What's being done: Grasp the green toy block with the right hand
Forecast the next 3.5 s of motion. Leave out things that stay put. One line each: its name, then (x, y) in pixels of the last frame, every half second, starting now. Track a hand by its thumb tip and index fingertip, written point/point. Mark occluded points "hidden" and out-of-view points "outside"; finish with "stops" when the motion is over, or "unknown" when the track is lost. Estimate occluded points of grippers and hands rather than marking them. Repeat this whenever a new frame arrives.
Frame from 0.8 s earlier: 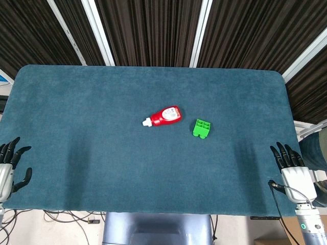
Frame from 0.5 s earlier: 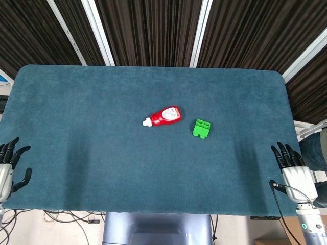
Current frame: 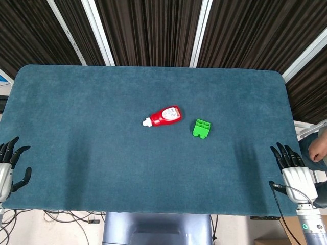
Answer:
green toy block: (201, 129) (201, 129) (201, 129) (201, 129) (201, 129) (201, 129) (202, 126) (204, 120)
right robot hand: (270, 183)/(271, 147) (260, 182)/(260, 146) (227, 158)/(220, 125) (202, 144)/(192, 114) (198, 139)/(190, 115) (197, 137)/(193, 119) (199, 133)/(196, 117) (202, 129)/(198, 111)

